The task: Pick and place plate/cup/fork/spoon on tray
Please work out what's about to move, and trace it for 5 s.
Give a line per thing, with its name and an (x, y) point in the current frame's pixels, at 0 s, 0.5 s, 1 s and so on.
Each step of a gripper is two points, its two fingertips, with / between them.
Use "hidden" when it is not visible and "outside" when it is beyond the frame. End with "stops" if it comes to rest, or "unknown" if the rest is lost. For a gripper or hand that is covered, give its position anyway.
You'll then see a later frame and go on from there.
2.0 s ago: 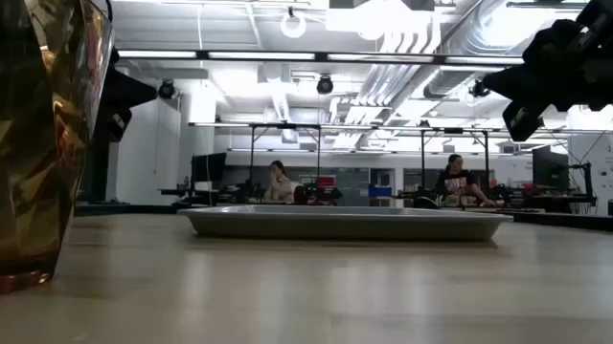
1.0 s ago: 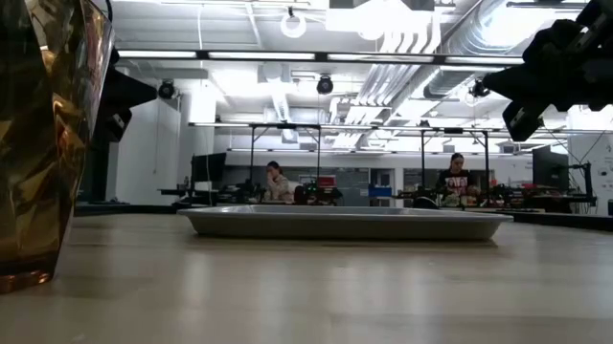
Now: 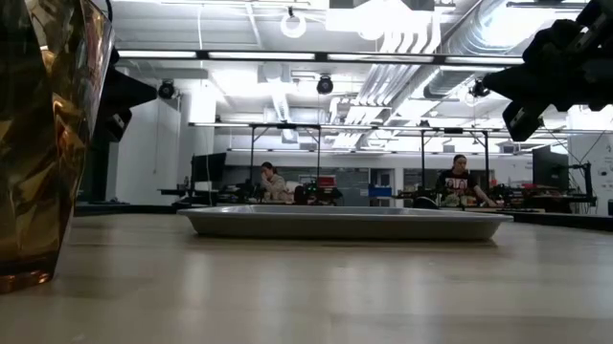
robot's right gripper: (484, 84)/(484, 85) (484, 84)/(484, 84) (484, 84)/(484, 85) (480, 82)/(480, 82) outside outside outside outside outside outside (438, 65)/(438, 65)

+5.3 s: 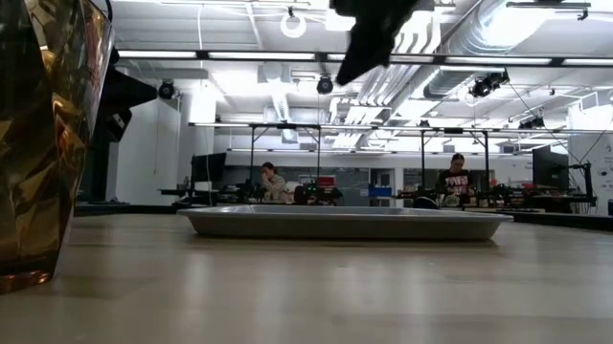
robot's right gripper: (340, 86)/(340, 86) (315, 179)/(315, 179) (318, 207)/(318, 207) (321, 208)/(321, 208) (319, 210)/(319, 210) (317, 210)/(317, 210) (316, 210)/(316, 208) (323, 166)/(327, 169) (363, 79)/(361, 97) outside outside

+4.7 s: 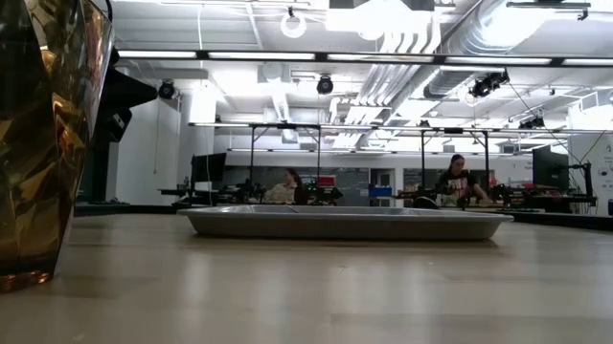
robot's left gripper: (156, 96)/(156, 96) (156, 96)/(156, 96) (156, 96)/(156, 96) (156, 96)/(156, 96) (159, 78)/(159, 78) (169, 11)/(168, 8) outside outside outside outside outside

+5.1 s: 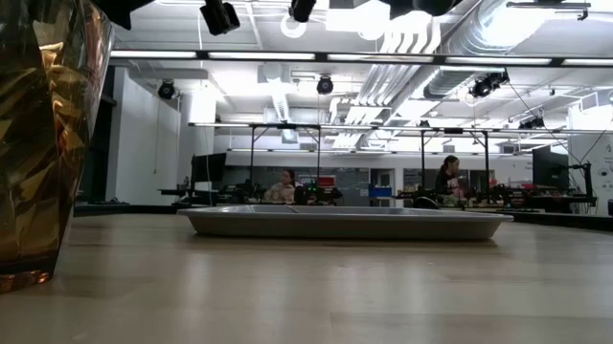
peach-handled utensil: hidden hidden hidden (286, 26) (287, 28) (305, 37) (359, 87) (338, 179) (333, 203) (333, 210) (332, 214)
robot's left gripper: outside (234, 42)/(236, 36) (257, 59)/(260, 55) (283, 52)/(287, 50) (283, 52)/(287, 50) (274, 50)/(287, 38) outside outside outside stops
robot's right gripper: outside outside (278, 4)/(287, 29) (282, 9)/(292, 33) (285, 16)/(291, 28) (303, 25)/(304, 27) (352, 85)/(353, 85) (335, 191)/(335, 190) (326, 210)/(326, 209) (325, 212)/(324, 210) (327, 201)/(327, 201)

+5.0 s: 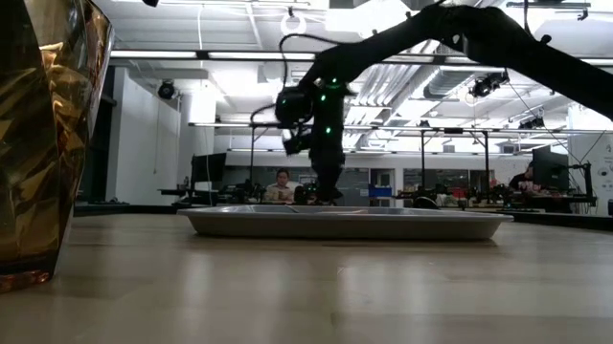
robot's left gripper: outside outside outside outside outside outside outside (37, 123)/outside (11, 212)/outside outside outside
robot's right gripper: (327, 201)/(327, 201) (353, 204)/(353, 204) (358, 207)/(358, 207) (367, 215)/(367, 215) (366, 196)/(366, 196) (353, 140)/(353, 140) (375, 6)/(375, 6) (372, 21)/(372, 21) (374, 32)/(374, 32) (375, 36)/(375, 36) (376, 39)/(376, 39)

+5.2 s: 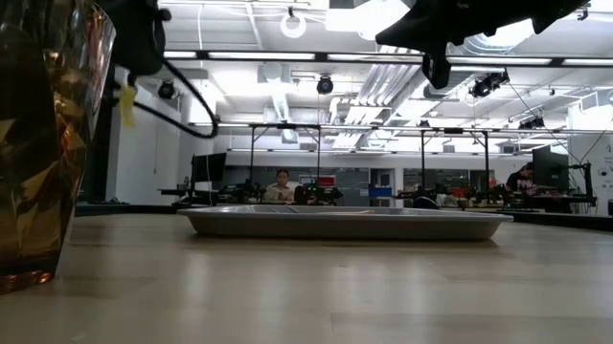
dark blue plate: hidden hidden hidden (339, 67) (364, 169) (357, 196) (353, 202) (351, 206) stops
robot's left gripper: outside outside outside (271, 99)/(271, 99) (295, 175)/(295, 175) (278, 201)/(278, 201) (267, 212)/(272, 210) (263, 209)/(281, 201) (255, 132)/(271, 118) outside (41, 30)/outside
robot's right gripper: (376, 40)/(376, 40) (376, 41)/(376, 41) (373, 28)/(373, 28) outside outside outside outside outside outside outside outside

